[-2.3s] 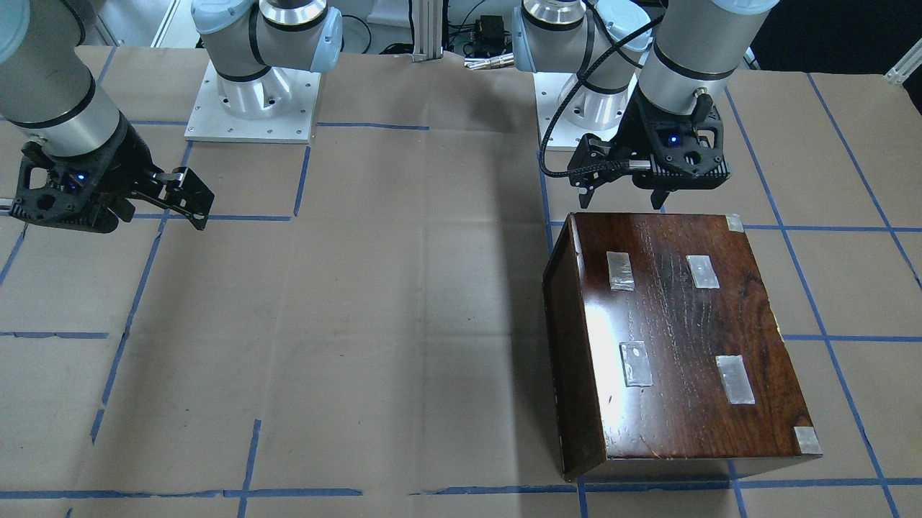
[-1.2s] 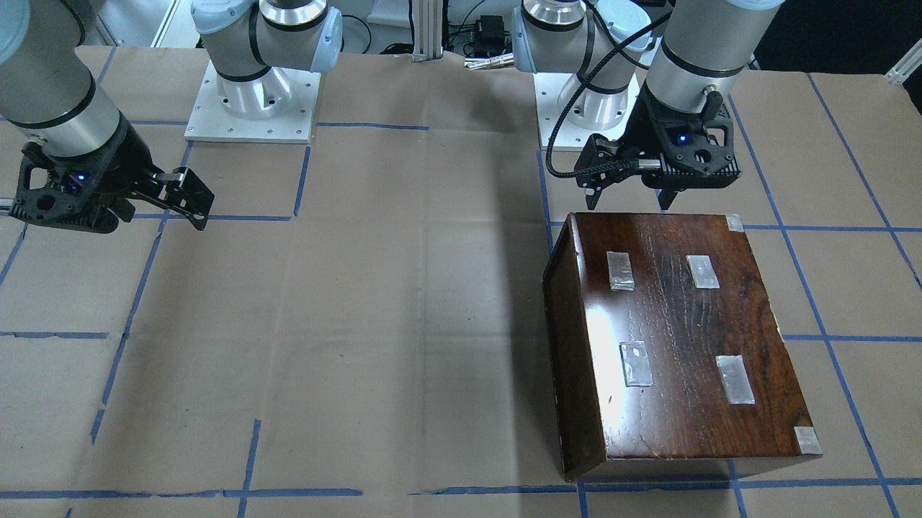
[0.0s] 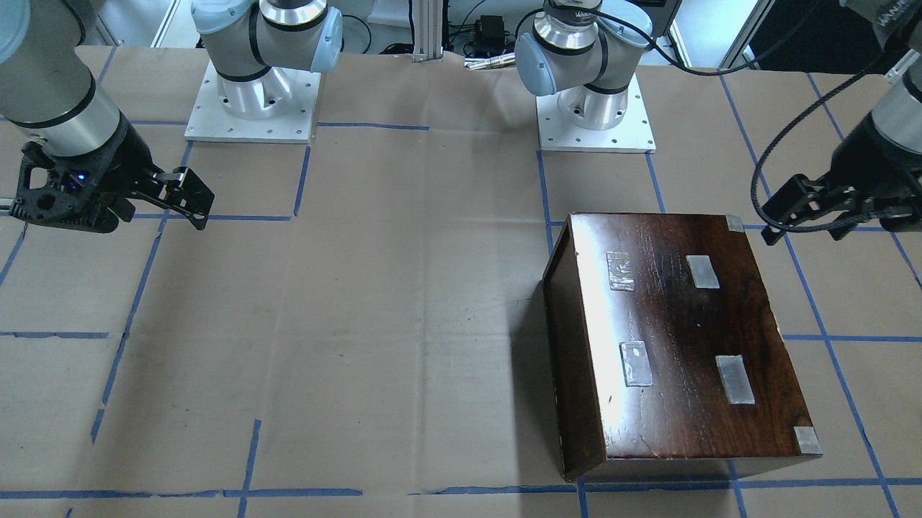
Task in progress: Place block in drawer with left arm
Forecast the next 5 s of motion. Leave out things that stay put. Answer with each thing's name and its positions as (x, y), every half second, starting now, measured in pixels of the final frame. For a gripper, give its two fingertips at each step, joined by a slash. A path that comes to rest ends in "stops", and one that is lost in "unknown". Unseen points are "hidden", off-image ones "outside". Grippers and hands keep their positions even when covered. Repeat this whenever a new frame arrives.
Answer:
light wooden drawer: hidden hidden hidden hidden hidden hidden hidden hidden hidden (746, 341) (765, 341)
robot's left gripper: (826, 235)/(765, 240) (886, 275)/(833, 275) (872, 293)/(828, 288) (838, 310)/(796, 303) (818, 327)/(777, 320) (811, 339)/(770, 331) (806, 349)/(766, 341) (813, 349)/(773, 342) (827, 350)/(787, 344) (845, 349)/(805, 343) (866, 347)/(826, 342)

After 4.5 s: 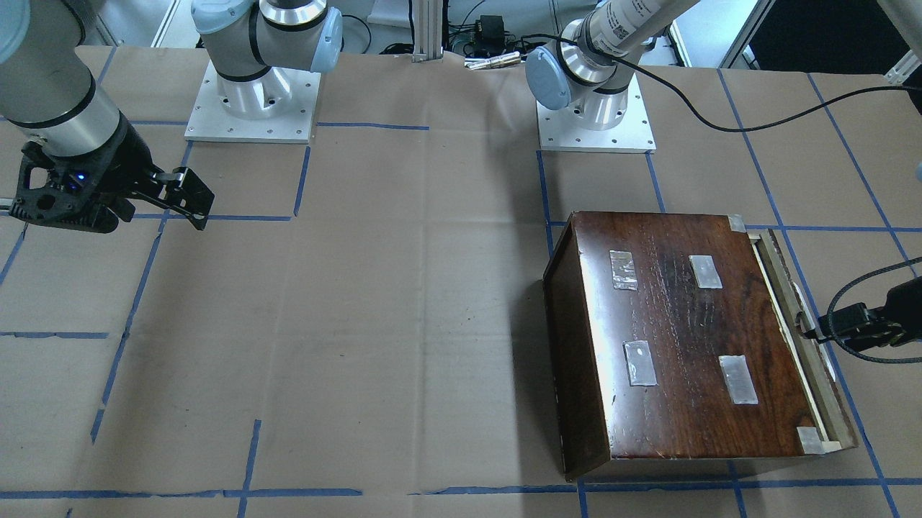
light wooden drawer: (745, 341) (764, 341) (780, 341) (795, 341) stops
robot's left gripper: (844, 348)/(805, 343) (865, 347)/(825, 343) (878, 345)/(837, 340) (900, 340)/(859, 335) outside/(896, 333) outside outside outside outside outside outside

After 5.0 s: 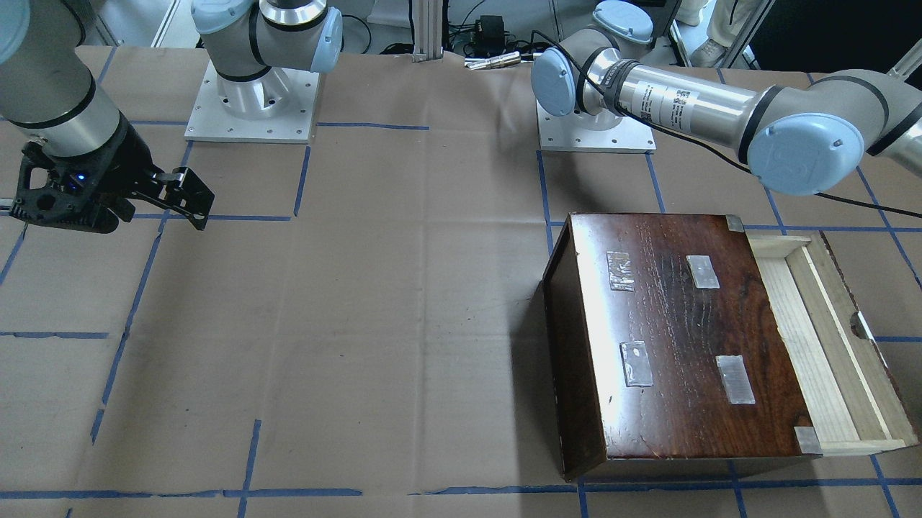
yellow block: hidden hidden hidden hidden (909, 291) (880, 291) (837, 291) (798, 291) (794, 299) stops
robot's left gripper: outside outside outside outside outside/(918, 296) (883, 281)/(852, 282) (831, 272)/(801, 274) (804, 290)/(775, 291) (801, 302)/(771, 303) (836, 296)/(781, 298) (856, 271)/(797, 276)

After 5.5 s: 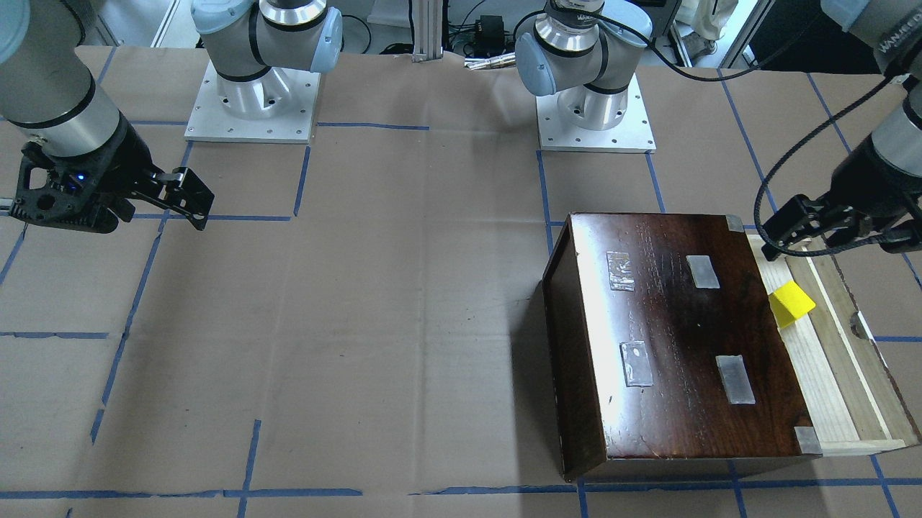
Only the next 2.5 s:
robot's left gripper: (806, 240)/(746, 248) (721, 209)/(660, 218) (651, 201)/(587, 205) (639, 200)/(574, 200) stops

